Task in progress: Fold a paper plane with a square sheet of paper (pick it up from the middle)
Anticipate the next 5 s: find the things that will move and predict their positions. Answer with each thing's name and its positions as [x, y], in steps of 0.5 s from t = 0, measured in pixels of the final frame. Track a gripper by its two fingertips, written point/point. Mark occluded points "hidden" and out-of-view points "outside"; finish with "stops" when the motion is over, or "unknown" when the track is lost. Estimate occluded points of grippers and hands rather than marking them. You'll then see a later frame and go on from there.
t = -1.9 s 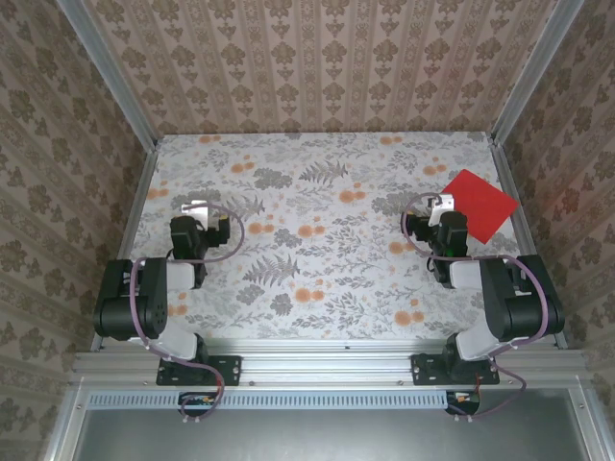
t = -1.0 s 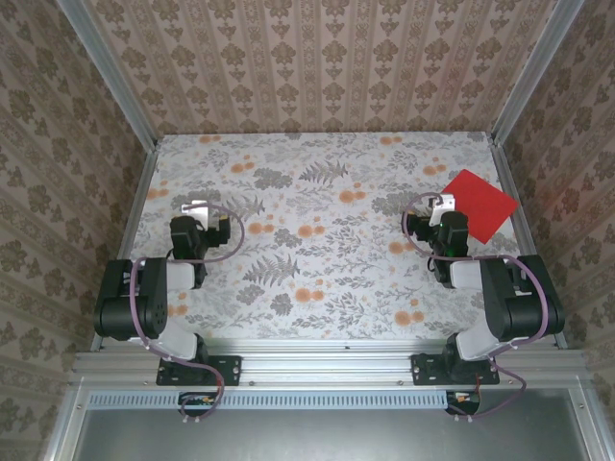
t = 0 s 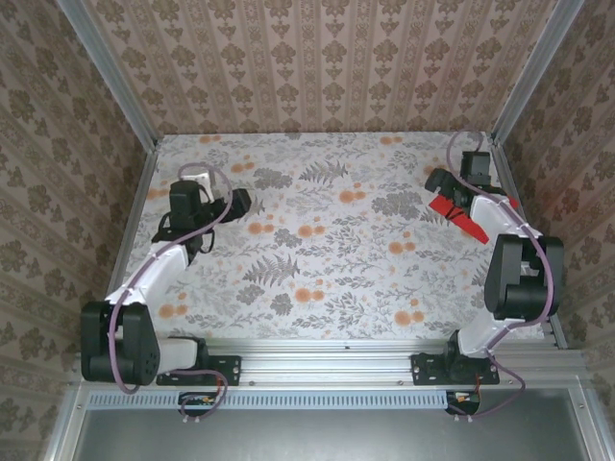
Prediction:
red paper sheet: [474, 205] [474, 205] [474, 205] [474, 205] [472, 205] [462, 204] [440, 208] [411, 216] [377, 229] [373, 230] [372, 230]
robot's left gripper: [215, 202]/[243, 195] [260, 199]/[285, 192] [286, 195]/[309, 188] [289, 194]/[312, 187] [290, 195]/[313, 188] [288, 200]/[310, 193] [285, 199]/[307, 192] [277, 195]/[299, 188] [267, 198]/[290, 191] [266, 205]/[289, 198] [271, 209]/[294, 201]
robot's right gripper: [434, 181]/[464, 196] [452, 190]/[479, 208] [449, 195]/[474, 210] [444, 202]/[470, 215] [437, 204]/[462, 215] [427, 206]/[451, 214] [398, 209]/[423, 214] [375, 225]/[399, 225] [346, 250]/[370, 246] [359, 228]/[386, 231] [361, 229]/[387, 234]

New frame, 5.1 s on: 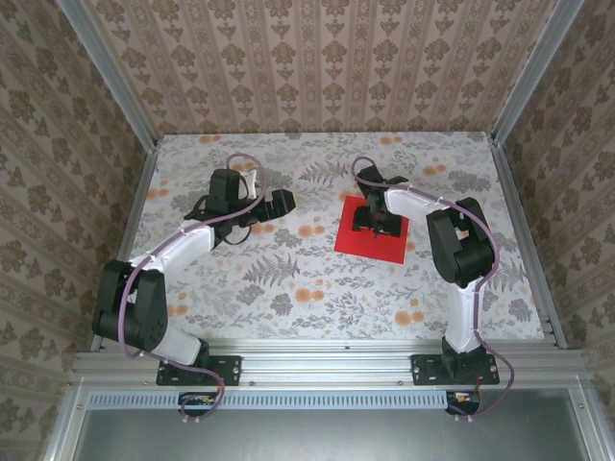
red paper sheet: [372, 230] [353, 239] [349, 245] [347, 248] [346, 247] [344, 246] [342, 245] [339, 246] [332, 252] [326, 257] [327, 259]
robot's left gripper: [271, 209]/[294, 201] [270, 213]/[293, 205] [266, 220]/[291, 212] [264, 228]/[288, 221] [265, 234]/[289, 227] [266, 233]/[290, 226] [266, 234]/[290, 227] [264, 237]/[288, 229] [263, 233]/[286, 226] [296, 248]/[307, 245] [313, 255]/[318, 254]
robot's right gripper: [361, 229]/[387, 234] [342, 244]/[367, 242] [336, 248]/[363, 245] [334, 249]/[363, 247] [331, 248]/[360, 245] [332, 247]/[357, 244] [338, 246]/[352, 244] [331, 236]/[336, 236] [318, 236]/[322, 238] [328, 255]/[332, 258] [330, 259]/[335, 262]

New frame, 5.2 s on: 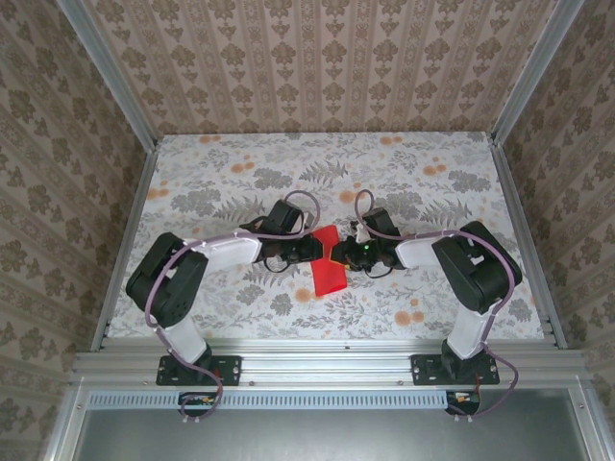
red paper sheet: [328, 260] [330, 259] [332, 259] [335, 259] [340, 258] [342, 257] stops
robot's left gripper: [316, 255]/[321, 254] [316, 260]/[320, 260] [317, 260]/[321, 259] [322, 256]/[325, 255] [325, 255]/[329, 255] [326, 251]/[331, 250] [322, 249]/[327, 248] [320, 246]/[325, 246] [320, 245]/[325, 244] stops
robot's right gripper: [330, 258]/[335, 261] [331, 257]/[338, 261] [339, 254]/[351, 258] [340, 252]/[353, 255] [345, 256]/[354, 257] [348, 254]/[356, 255] [350, 258]/[356, 259] stops

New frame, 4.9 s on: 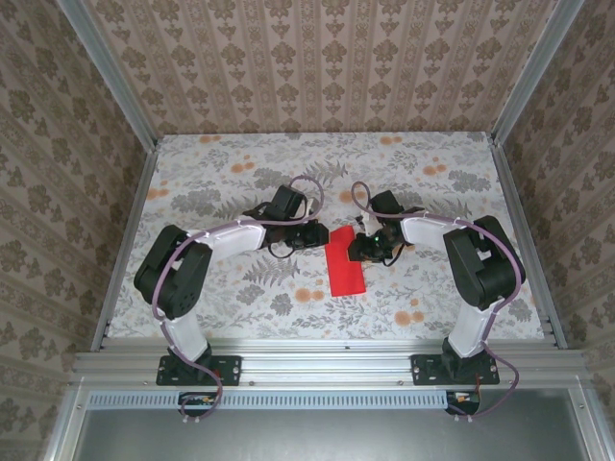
robot's left gripper: [323, 241]/[328, 240] [324, 242]/[329, 241] [331, 250]/[335, 249] [334, 257]/[336, 257] [332, 260]/[334, 260] [334, 258]/[336, 258] stops

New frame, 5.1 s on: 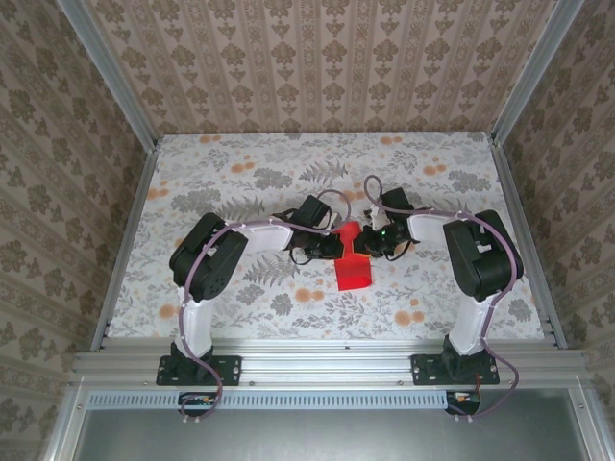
robot's right gripper: [353, 251]/[356, 252] [352, 239]/[355, 240] [355, 237]/[358, 238] [356, 228]/[360, 229] [354, 225]/[357, 227] [358, 221]/[361, 223] [355, 247]/[358, 249] [361, 261]/[365, 263] [352, 266]/[355, 268] [354, 274]/[358, 276] [362, 288]/[366, 289]

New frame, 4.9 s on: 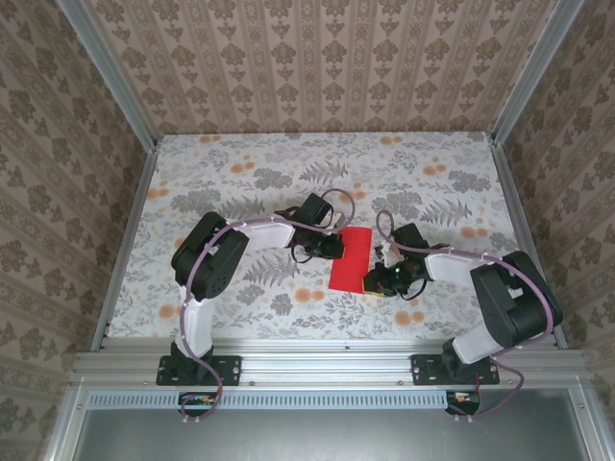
red paper sheet: [351, 259] [351, 259] [351, 259] [351, 259] [351, 259] [351, 259] [351, 258] [350, 258] [349, 257] [345, 253] [339, 247]
robot's left gripper: [338, 256]/[339, 256] [338, 256]/[339, 256] [338, 256]/[339, 256] [338, 256]/[339, 256] [338, 256]/[339, 256] [338, 256]/[339, 256] [338, 256]/[339, 256] [338, 256]/[339, 256] [338, 256]/[339, 256] [330, 258]/[335, 259] [316, 242]/[328, 242]
robot's right gripper: [362, 290]/[366, 291] [351, 266]/[354, 268] [355, 289]/[359, 291] [362, 301]/[366, 302] [354, 265]/[358, 267] [368, 265]/[375, 268] [362, 248]/[371, 252] [358, 246]/[366, 250] [352, 246]/[359, 250] [354, 248]/[356, 249] [350, 237]/[351, 237]

